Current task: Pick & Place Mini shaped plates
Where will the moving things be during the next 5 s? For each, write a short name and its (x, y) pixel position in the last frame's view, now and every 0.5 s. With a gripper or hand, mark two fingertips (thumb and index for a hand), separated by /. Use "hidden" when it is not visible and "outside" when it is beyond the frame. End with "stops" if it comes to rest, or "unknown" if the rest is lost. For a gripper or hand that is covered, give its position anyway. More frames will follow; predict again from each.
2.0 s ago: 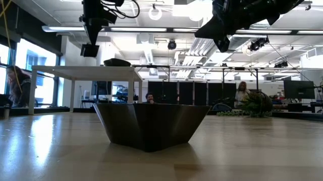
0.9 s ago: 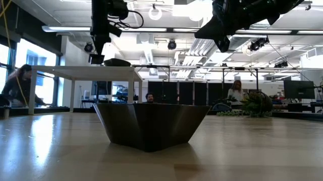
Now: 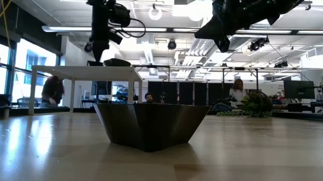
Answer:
black angular mini plate: (151, 126) (151, 126) (151, 126) (151, 126) (151, 126) (151, 126) (151, 126) (151, 126) (154, 125) (157, 103) (144, 79)
robot's left gripper: (97, 62)/(97, 62) (98, 62)/(98, 62) (98, 60)/(98, 61) (99, 55)/(99, 56) (92, 34)/(92, 34) (103, 52)/(103, 52) (105, 77)/(114, 64) (117, 100)/(130, 92) (129, 110)/(135, 107) (133, 98)/(133, 98) (144, 34)/(144, 34)
robot's right gripper: (195, 36)/(195, 36) (195, 35)/(195, 36) (195, 35)/(195, 36) (195, 35)/(195, 35) (195, 35)/(195, 36) (196, 35)/(196, 36) (197, 32)/(197, 33) (199, 32)/(199, 32) (201, 36)/(201, 37) stops

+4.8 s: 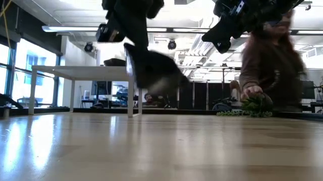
black angular mini plate: (153, 71) (131, 92) (116, 102) (107, 106) (98, 110) (94, 112) (92, 108) (92, 112) stops
human hand: (263, 94)/(257, 96) (282, 104)/(277, 106) outside outside outside outside outside outside outside outside outside
robot's left gripper: (144, 53)/(144, 53) (136, 21)/(136, 21) (123, 19)/(123, 19) (112, 24)/(112, 24) (92, 66)/(92, 66) (83, 93)/(88, 91) (79, 107)/(84, 107) (86, 102)/(86, 102) (77, 87)/(77, 87) (73, 79)/(73, 79) (70, 92)/(79, 89)

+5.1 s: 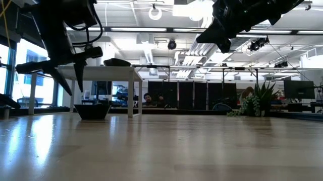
black angular mini plate: (92, 112) (92, 112) (94, 112) (105, 91) (122, 41) (125, 21) (123, 34) (123, 48) (121, 50) (120, 54) (119, 59)
robot's left gripper: (72, 94)/(82, 92) (74, 105)/(84, 103) (77, 113)/(82, 111) (80, 105)/(80, 105) (111, 36)/(111, 36) (115, 25)/(115, 25) (115, 37)/(115, 37) (114, 50)/(114, 50) (110, 50)/(110, 50) (109, 58)/(109, 58) (109, 60)/(109, 60)

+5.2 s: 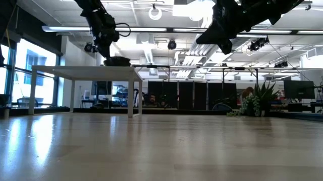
robot's left gripper: (109, 61)/(109, 60) (111, 60)/(112, 59) (112, 58)/(112, 58) (112, 59)/(114, 57) (114, 62)/(115, 62) (114, 62)/(114, 62) (115, 55)/(115, 55) (112, 60)/(112, 60) (113, 60)/(115, 58) (138, 37)/(138, 37) (165, 30)/(165, 30)
robot's right gripper: (197, 42)/(197, 42) (197, 42)/(197, 42) (197, 42)/(197, 42) (197, 42)/(197, 42) (197, 42)/(197, 42) (197, 42)/(197, 42) (197, 42)/(197, 42) (197, 42)/(197, 42) (197, 42)/(197, 42) (198, 39)/(198, 39) (212, 25)/(212, 25)

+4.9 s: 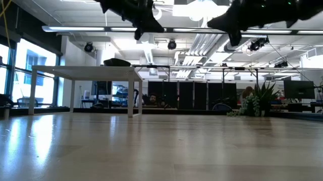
robot's left gripper: (163, 31)/(163, 31) (165, 28)/(165, 28) (167, 22)/(167, 22) (170, 24)/(170, 24) (169, 20)/(169, 20) (136, 25)/(136, 25) (101, 40)/(101, 40) (89, 53)/(89, 53) stops
robot's right gripper: (206, 24)/(206, 24) (232, 25)/(232, 25) (238, 33)/(238, 33) (238, 33)/(238, 33) (247, 29)/(247, 29) (251, 31)/(251, 32) (251, 31)/(251, 32) (249, 39)/(249, 39) (245, 54)/(245, 54) stops

